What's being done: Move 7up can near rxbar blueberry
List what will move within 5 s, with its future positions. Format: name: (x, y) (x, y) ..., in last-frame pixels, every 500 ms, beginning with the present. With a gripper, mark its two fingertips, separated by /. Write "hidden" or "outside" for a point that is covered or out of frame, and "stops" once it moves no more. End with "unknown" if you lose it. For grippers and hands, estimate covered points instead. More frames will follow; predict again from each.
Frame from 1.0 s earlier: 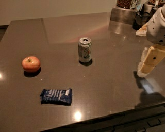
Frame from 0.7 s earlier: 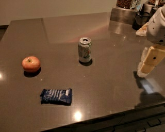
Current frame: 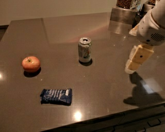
7up soda can: (85, 50) (85, 50) (85, 50) (85, 50) (85, 50) (85, 50) (83, 53) (81, 58) (79, 63) (75, 67) (72, 72)
robot gripper: (128, 71)/(130, 33) (114, 67)/(120, 33) (98, 64)/(108, 35) (86, 62)/(98, 35) (78, 61)/(91, 35) (78, 56)/(86, 37) (77, 56)/(83, 40) (76, 58)/(80, 44) (76, 60)/(77, 48) (73, 66)/(73, 52) (70, 71)/(70, 56)

